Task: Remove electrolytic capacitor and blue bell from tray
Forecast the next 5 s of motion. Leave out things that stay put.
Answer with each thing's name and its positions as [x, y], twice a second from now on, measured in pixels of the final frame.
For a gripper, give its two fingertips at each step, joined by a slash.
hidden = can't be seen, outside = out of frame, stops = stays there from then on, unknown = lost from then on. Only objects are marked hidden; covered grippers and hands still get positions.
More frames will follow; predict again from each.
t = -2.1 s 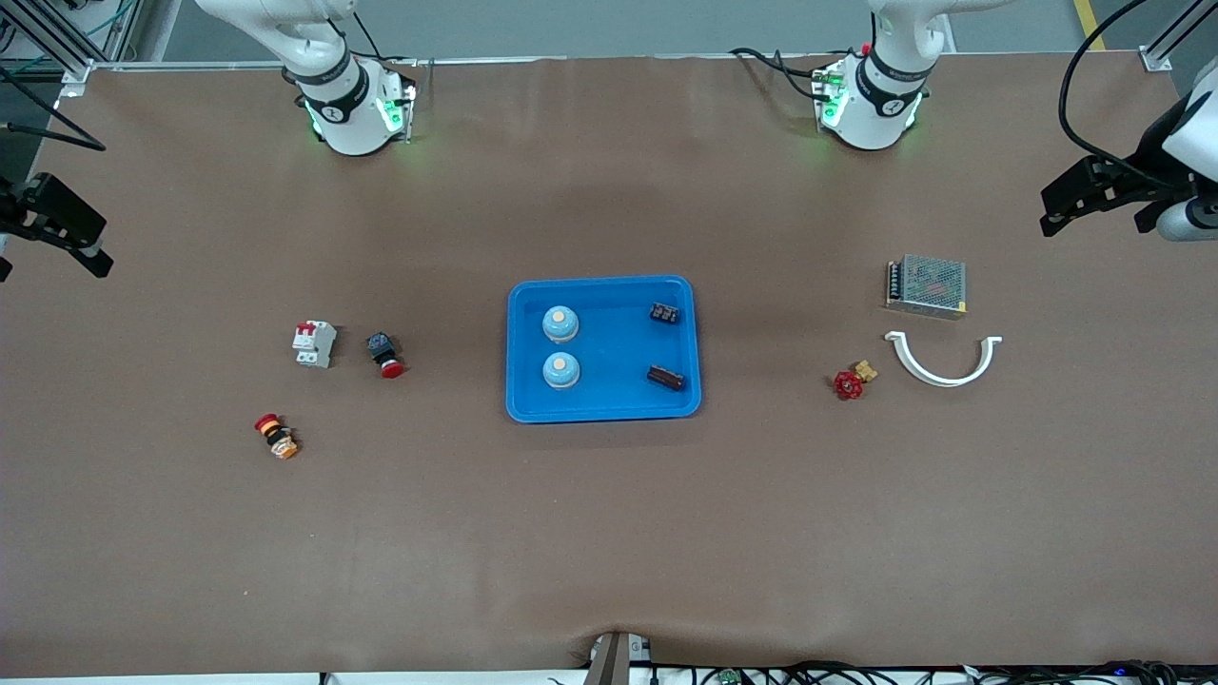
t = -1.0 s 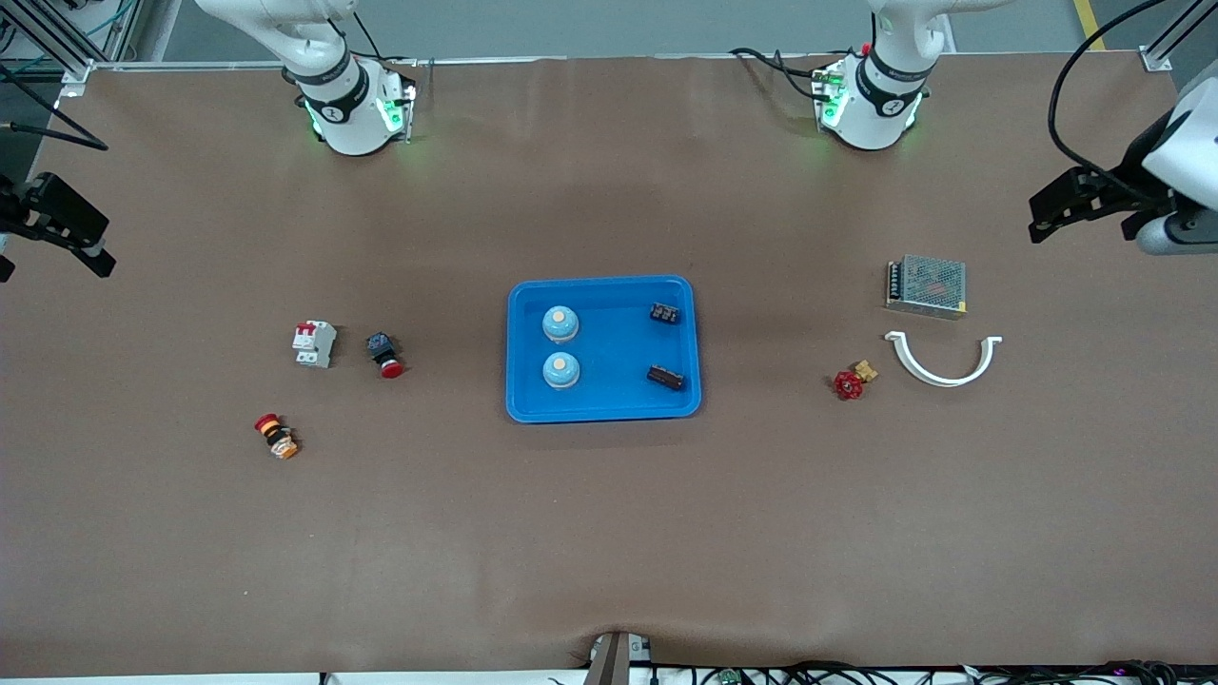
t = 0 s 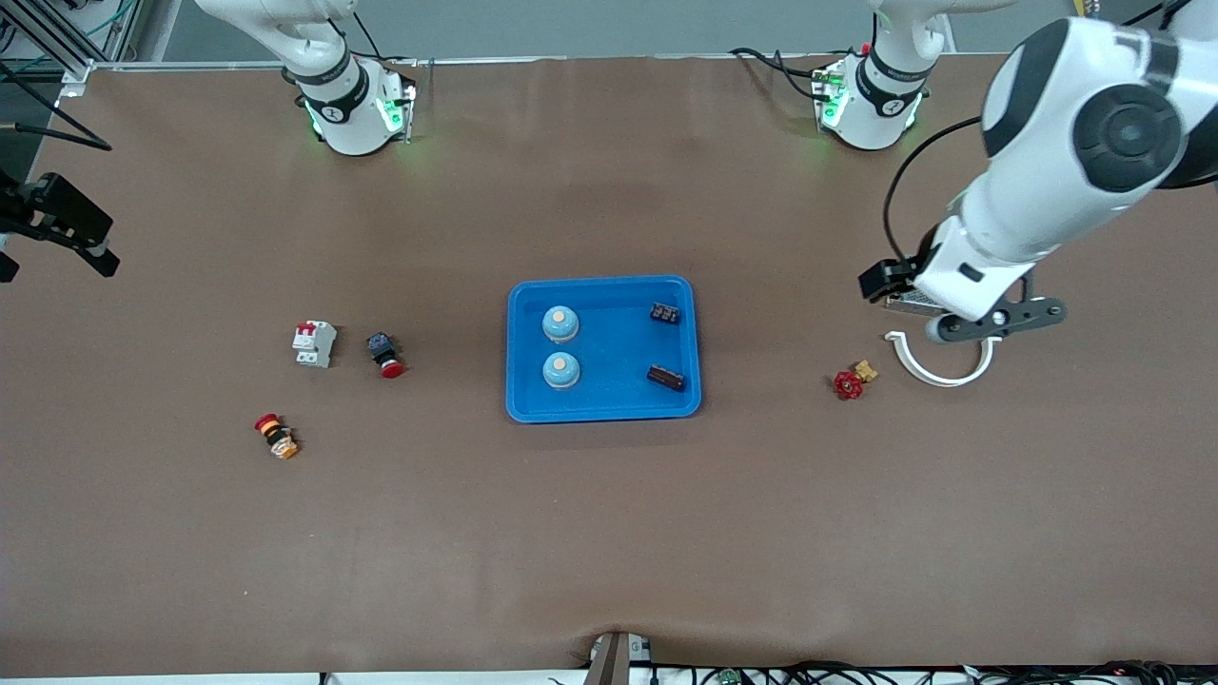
robot's left gripper: [871, 297]/[939, 285] [781, 313]/[836, 288] [705, 326]/[746, 292] [670, 330]/[700, 290] [668, 335]/[685, 290] [660, 333]/[674, 294] [656, 329]/[668, 295] [658, 329]/[668, 301] [658, 332]/[664, 316] [689, 356]/[698, 340] [791, 374]/[803, 358]
robot's right gripper: [19, 276]/[112, 271] [157, 307]/[239, 291] [359, 333]/[428, 324] [441, 341]/[500, 334] [491, 332]/[547, 325] [518, 329]/[570, 322] [527, 327]/[576, 318] [533, 328]/[581, 319] stops

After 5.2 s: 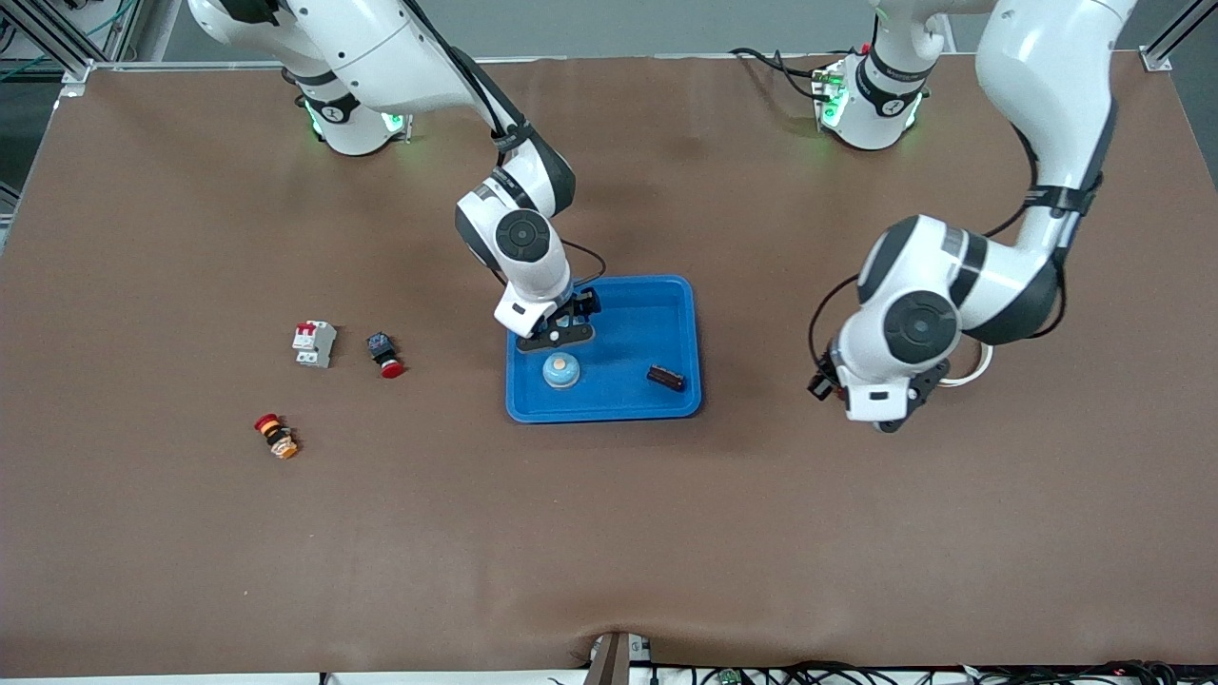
light blue bell: hidden hidden hidden hidden hidden [240, 367] [208, 372] [202, 368] [204, 363] [215, 363] [225, 363]
robot's left gripper: [825, 375]/[838, 360] [908, 373]/[924, 361] [941, 364]/[958, 353] [939, 355]/[955, 345] [933, 356]/[948, 346] [935, 350]/[951, 341] [923, 358]/[965, 334] [918, 359]/[963, 333] [868, 375]/[907, 340] [793, 392]/[825, 351] [701, 392]/[730, 351]
robot's right gripper: [538, 326]/[584, 317] [544, 326]/[578, 320] [544, 329]/[577, 323] [508, 327]/[543, 317] [384, 346]/[422, 328] [260, 372]/[294, 347] [183, 386]/[215, 358] [183, 385]/[213, 358] [182, 375]/[210, 348] [198, 374]/[225, 348] [206, 374]/[233, 350]

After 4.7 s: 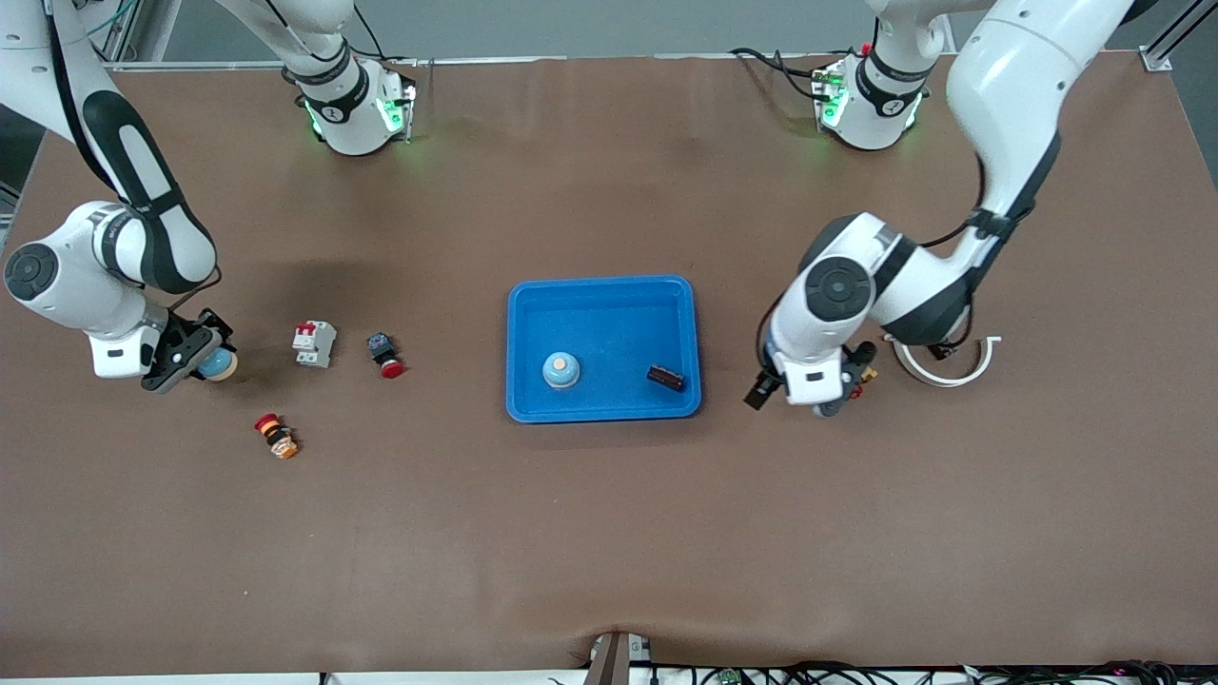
robot's left gripper: [758, 397]/[787, 355] [675, 382]/[702, 340] [653, 383]/[672, 346] [654, 386]/[664, 363] [657, 390]/[663, 375] [685, 395]/[694, 380] [765, 408]/[778, 394] [863, 417]/[878, 405] [929, 419]/[944, 408] [928, 424]/[942, 415] [933, 412]/[948, 404]
robot's right gripper: [200, 375]/[228, 350] [209, 375]/[236, 351] [208, 377]/[239, 350] [200, 381]/[239, 347] [224, 366]/[272, 333] [328, 348]/[387, 329] [425, 340]/[483, 336] [486, 355]/[539, 364] [525, 355]/[575, 365] [534, 362]/[582, 370] [533, 366]/[580, 372]

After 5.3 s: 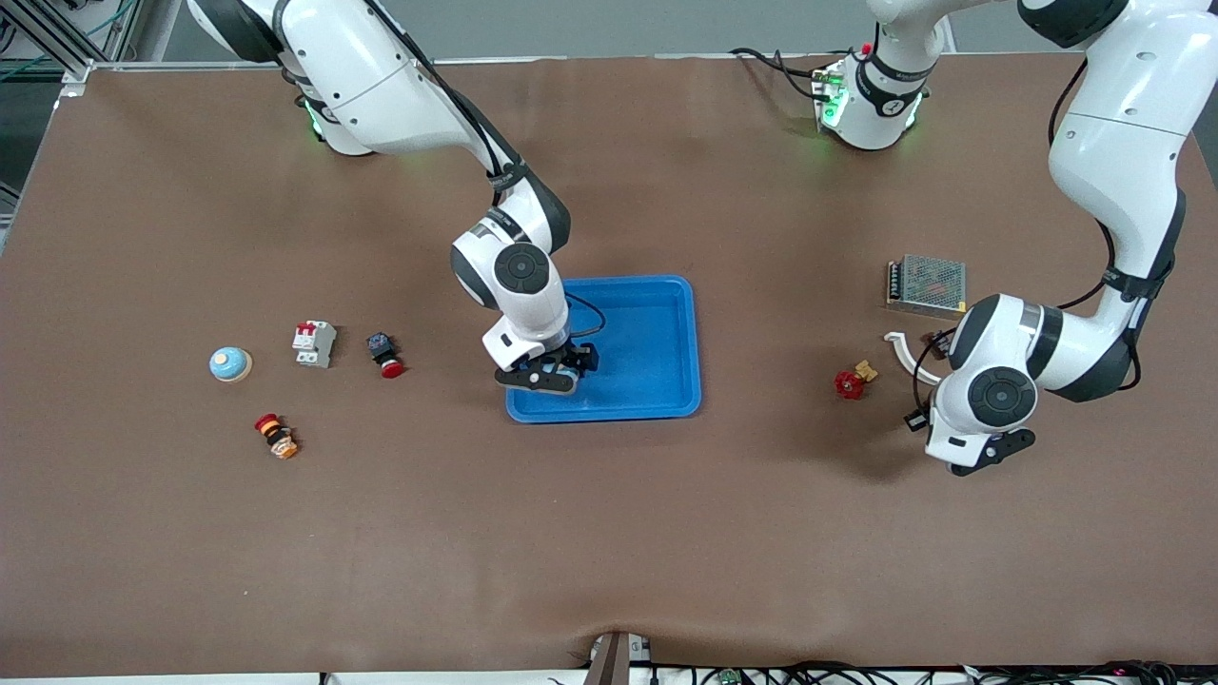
light blue bell: [560, 371] [560, 371] [560, 371] hidden hidden hidden hidden hidden [350, 447] stops
robot's left gripper: [931, 411]/[947, 403] [923, 426]/[969, 402] [926, 441]/[975, 415] [939, 441]/[994, 415] [970, 428]/[1032, 402] [992, 387]/[1060, 361] [1007, 338]/[1080, 315] [1055, 278]/[1136, 258] [1050, 242]/[1135, 225] [1029, 212]/[1112, 197] [1020, 207]/[1101, 196]
robot's right gripper: [534, 367]/[581, 373] [534, 368]/[582, 373] [543, 372]/[576, 375] [542, 373]/[575, 376] [473, 389]/[510, 385] [377, 423]/[414, 409] [338, 438]/[371, 420] [325, 453]/[358, 433] [334, 455]/[365, 436] stops

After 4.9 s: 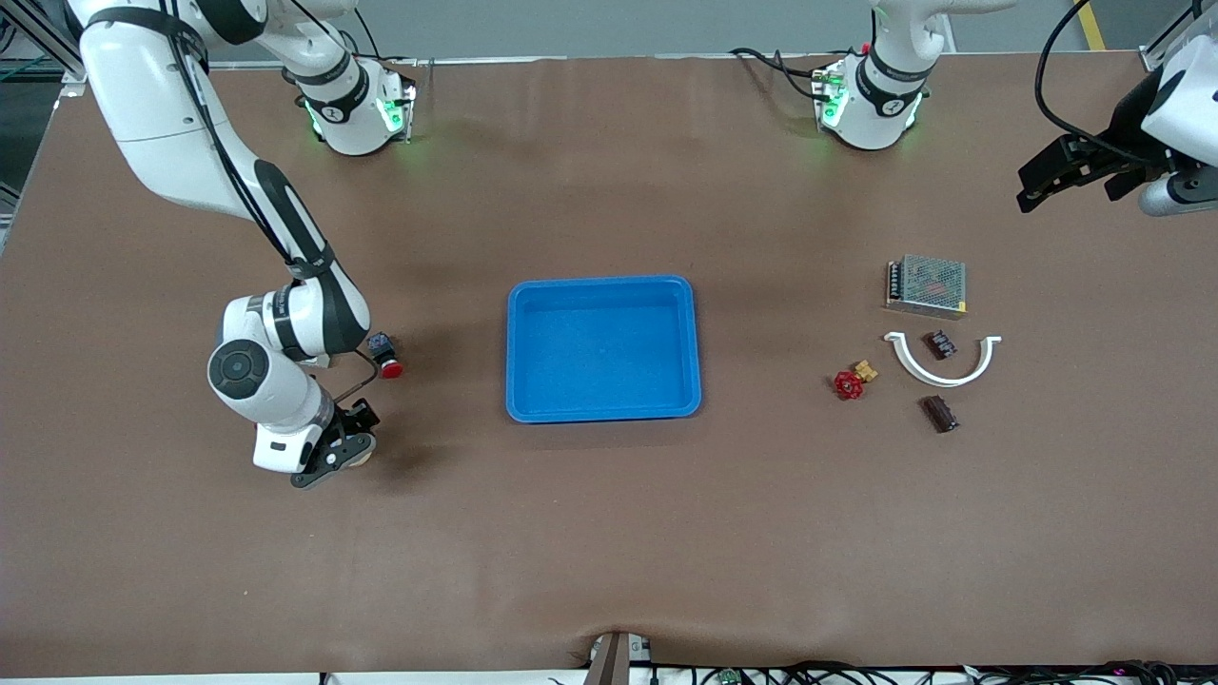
robot's right gripper: [329, 459]/[366, 436] [323, 454]/[371, 426] [295, 386]/[353, 362] [198, 273]/[271, 253] [94, 194]/[177, 186] [24, 181]/[113, 180] outside/[75, 174] outside/[76, 160] stops

